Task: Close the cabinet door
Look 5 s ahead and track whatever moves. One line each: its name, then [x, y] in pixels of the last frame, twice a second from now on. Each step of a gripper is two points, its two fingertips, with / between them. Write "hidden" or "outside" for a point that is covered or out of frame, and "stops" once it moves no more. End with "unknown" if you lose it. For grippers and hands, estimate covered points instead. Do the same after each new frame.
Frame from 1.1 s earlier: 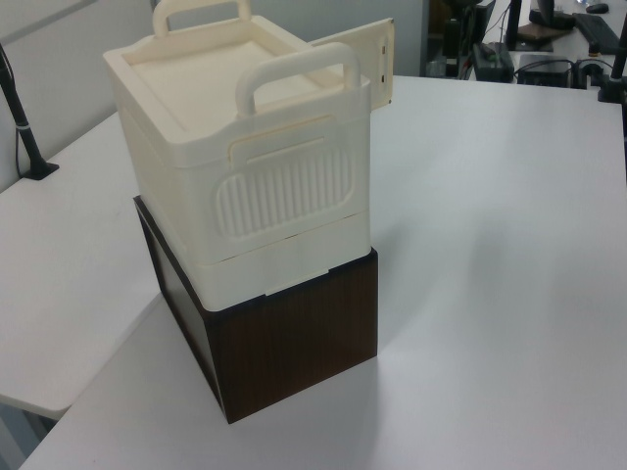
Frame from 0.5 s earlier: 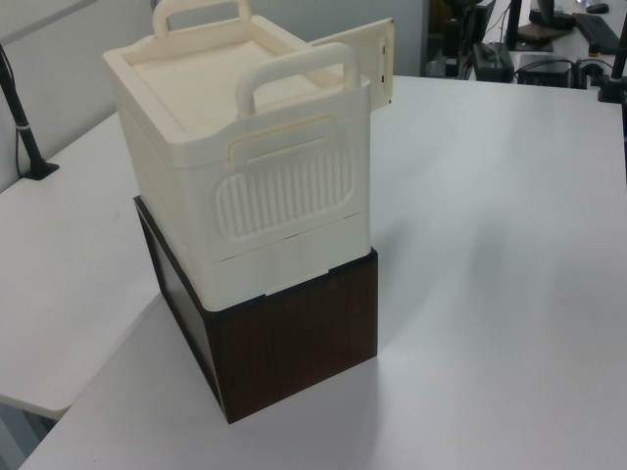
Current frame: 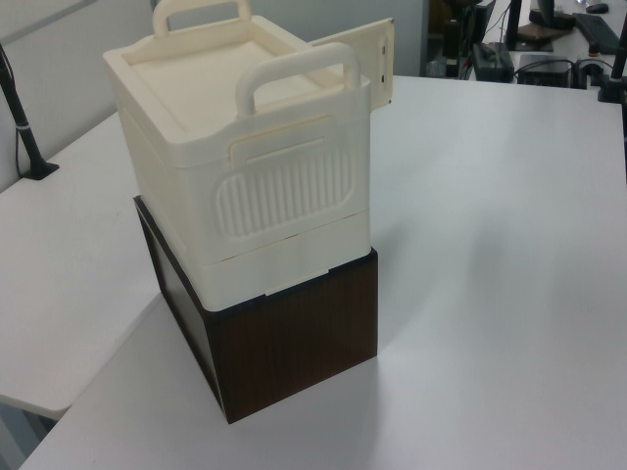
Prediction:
cream plastic cabinet door: [335, 77] [335, 77] [335, 77] [335, 77] [335, 77] [344, 86] [346, 106] [329, 121] [319, 123] hidden hidden
gripper: [463, 56]/[453, 75] [458, 70]/[457, 71] [443, 46]/[443, 46] outside outside [359, 37]/[359, 37] [375, 54]/[374, 54] [369, 76]/[369, 76] [354, 111]/[354, 111] [333, 115]/[333, 115] [364, 131]/[365, 131]

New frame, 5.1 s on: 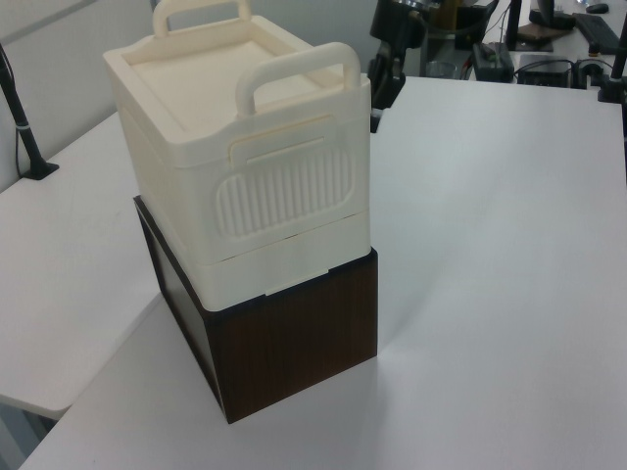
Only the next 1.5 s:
gripper: [370, 131]/[370, 132] [417, 105]/[417, 106] [443, 83]/[442, 86] [453, 67]/[445, 85]

